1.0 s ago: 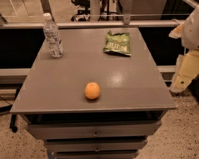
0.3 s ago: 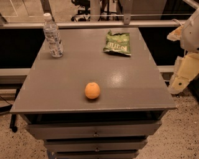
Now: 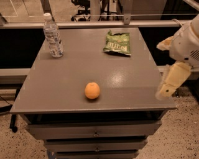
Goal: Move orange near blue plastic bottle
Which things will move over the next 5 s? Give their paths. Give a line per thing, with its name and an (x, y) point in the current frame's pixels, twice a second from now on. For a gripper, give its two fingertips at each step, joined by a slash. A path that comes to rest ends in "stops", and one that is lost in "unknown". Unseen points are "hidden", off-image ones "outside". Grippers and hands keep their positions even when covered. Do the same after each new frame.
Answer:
orange: (92, 91) (92, 91) (92, 91) (92, 91) (92, 91) (92, 91) (91, 93) (92, 91) (94, 82) (90, 76) (86, 71)
robot gripper with yellow fingers: (160, 97)/(158, 47) (134, 106)/(135, 58) (113, 113)/(115, 66) (105, 115)/(109, 68) (98, 116)/(103, 70) (91, 115)/(97, 75) (87, 107)/(91, 82) (85, 99)/(88, 84) (88, 89)/(90, 75) (84, 83)/(86, 70) (80, 77)/(82, 65)

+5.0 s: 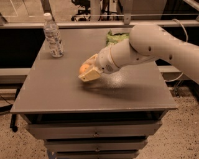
orange: (86, 71) (78, 63) (71, 55) (70, 54) (69, 53) (68, 52) (67, 52) (68, 53) (71, 57) stops
robot gripper with yellow fingers: (80, 77)/(82, 65) (72, 68)/(75, 57) (65, 60)/(67, 50) (64, 59)/(67, 49) (63, 57)/(67, 48) (62, 57)/(66, 47) (61, 56)/(65, 47) (61, 59)/(68, 45) (63, 69)/(77, 41) (70, 68)/(84, 39) (89, 63)/(105, 31)

